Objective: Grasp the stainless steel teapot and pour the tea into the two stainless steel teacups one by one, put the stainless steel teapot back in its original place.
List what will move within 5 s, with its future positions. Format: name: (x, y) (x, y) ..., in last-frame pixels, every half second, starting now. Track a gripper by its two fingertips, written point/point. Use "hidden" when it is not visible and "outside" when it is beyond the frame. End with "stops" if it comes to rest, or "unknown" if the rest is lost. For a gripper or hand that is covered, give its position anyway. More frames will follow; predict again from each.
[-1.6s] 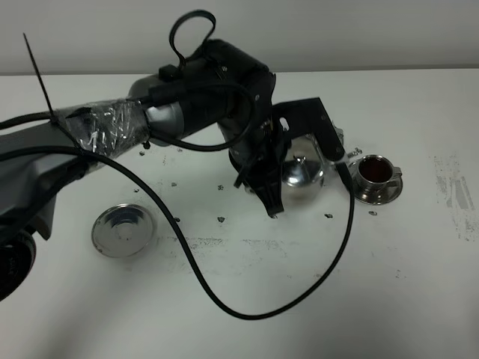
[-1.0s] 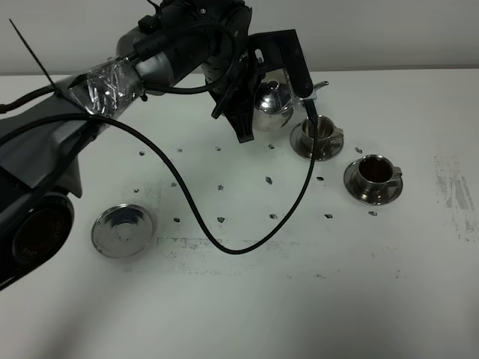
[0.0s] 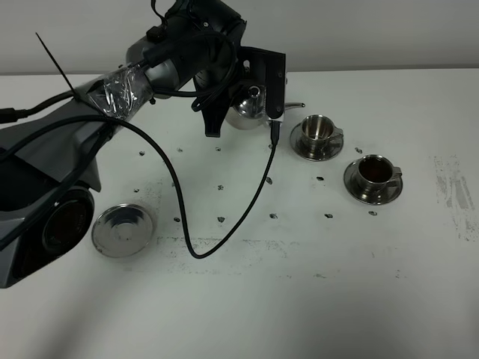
stainless steel teapot: (247, 105) (252, 104) (257, 102) (264, 102) (272, 102) (276, 101) (276, 98) stops
black robot gripper: (213, 99)/(214, 108) (219, 97)/(219, 106) (225, 94)/(225, 103) (232, 90)/(231, 99) (240, 86)/(238, 95) (244, 82)/(241, 90) (243, 78)/(239, 86) (244, 76)/(240, 84) (245, 74)/(241, 82) stops

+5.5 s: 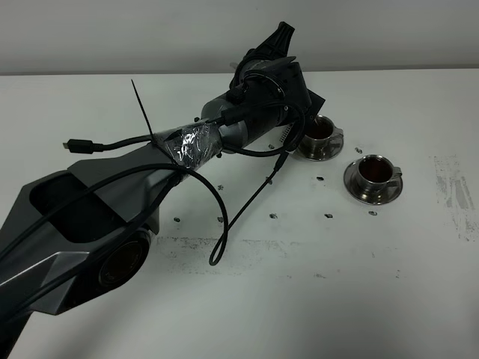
stainless steel teapot: (278, 96) (280, 99) (272, 99) (261, 101) (255, 106) (259, 119) (260, 127) (254, 128) (238, 122) (193, 133) (137, 174)
black robot gripper: (249, 72)/(243, 79) (251, 75)/(245, 82) (240, 83)/(238, 92) (228, 97)/(229, 106) (220, 112)/(225, 120) (227, 128)/(234, 135) (230, 136)/(238, 143) (224, 139)/(231, 146) (206, 135)/(213, 143) (159, 152)/(168, 159) (108, 198)/(116, 205)

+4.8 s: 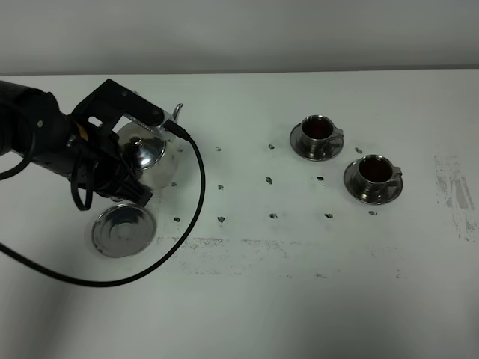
stainless steel teapot: (144, 159) (127, 195) (118, 203) (116, 210) (117, 210) (117, 207) (117, 208) (117, 211) stops
black robot gripper: (114, 182)/(123, 190) (98, 220)/(107, 226) (88, 230)/(98, 236) (87, 236)/(97, 242) (89, 236)/(99, 242) (88, 234)/(98, 240) (88, 235)/(98, 241) (89, 237)/(99, 243) (84, 235)/(105, 245) (80, 231)/(107, 243) (69, 213)/(100, 226)

